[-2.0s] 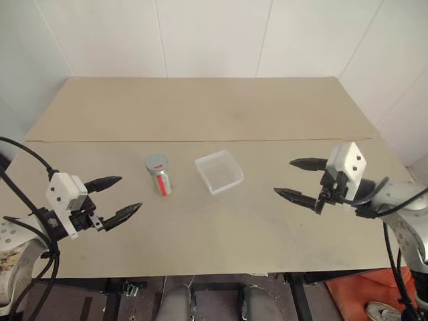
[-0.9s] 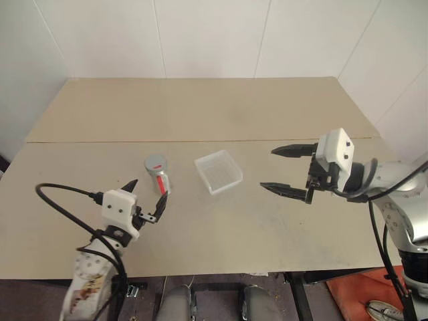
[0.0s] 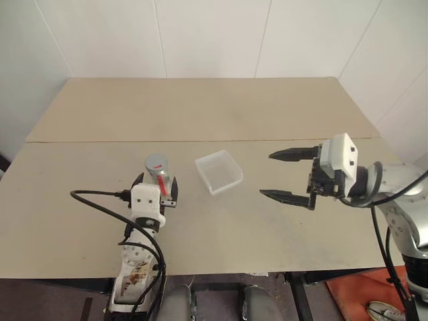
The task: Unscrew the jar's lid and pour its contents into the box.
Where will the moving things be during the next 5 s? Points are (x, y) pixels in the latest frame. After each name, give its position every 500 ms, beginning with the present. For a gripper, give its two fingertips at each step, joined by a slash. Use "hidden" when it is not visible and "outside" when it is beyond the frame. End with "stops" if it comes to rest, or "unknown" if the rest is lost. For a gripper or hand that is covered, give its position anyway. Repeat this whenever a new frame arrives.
silver jar with red stripe: (160, 178) (160, 178) (164, 175) (153, 164) (167, 174) (197, 171) (198, 172) (201, 175) (200, 172) (200, 169) (195, 167)
grey lid with red mark: (156, 164) (156, 164) (162, 161) (151, 150) (163, 156) (195, 153) (196, 155) (198, 158) (198, 155) (198, 152) (194, 150)
left gripper: (144, 172)/(175, 177) (143, 170)/(174, 170) (150, 167)/(174, 168) (142, 154)/(163, 156) (170, 160)/(180, 175) (199, 159)/(205, 175) (201, 159)/(208, 177) (206, 161)/(212, 182) (204, 159)/(210, 178) (204, 156)/(210, 173) (199, 154)/(207, 171)
right gripper: (268, 156)/(259, 191) (271, 157)/(262, 192) (271, 158)/(262, 193) (262, 153)/(251, 187) (219, 135)/(206, 169) (197, 132)/(183, 163) (191, 140)/(184, 167) (187, 146)/(193, 177) (192, 140)/(194, 179) (190, 131)/(182, 164) (205, 121)/(190, 150)

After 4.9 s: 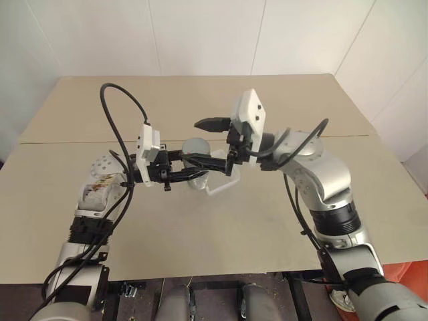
right gripper: (194, 125)/(180, 156) (231, 112)/(214, 136) (203, 121)/(186, 148) (193, 124)/(176, 153) (220, 117)/(202, 144) (223, 113)/(206, 143) (192, 119)/(176, 150) (204, 123)/(188, 154) (220, 121)/(204, 151) (214, 129)/(200, 160) (202, 133)/(190, 160)

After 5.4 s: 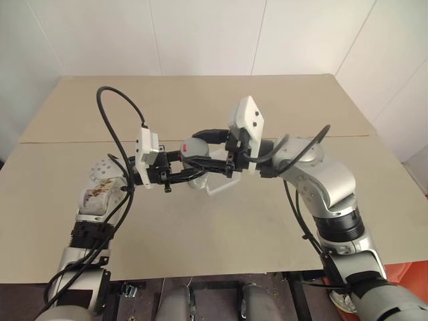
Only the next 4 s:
silver jar with red stripe: (196, 167) (190, 159) (180, 146) (187, 115) (206, 123) (205, 131) (171, 135) (166, 149) (164, 160)
grey lid with red mark: (195, 150) (234, 132) (269, 178) (278, 193) (278, 192) (277, 191) (275, 190) stops
left gripper: (199, 154)/(207, 170) (193, 148)/(202, 163) (183, 136)/(194, 149) (186, 112)/(198, 107) (210, 125)/(218, 120) (208, 131)/(214, 126) (164, 125)/(179, 142) (150, 145)/(170, 161) (130, 175)/(152, 192)
right gripper: (192, 136)/(182, 159) (232, 120)/(221, 138) (267, 168)/(255, 178) (269, 168)/(254, 188) (264, 158)/(249, 184) (261, 153)/(247, 181) (263, 153)/(249, 181) (266, 154)/(251, 182) (276, 161)/(261, 187)

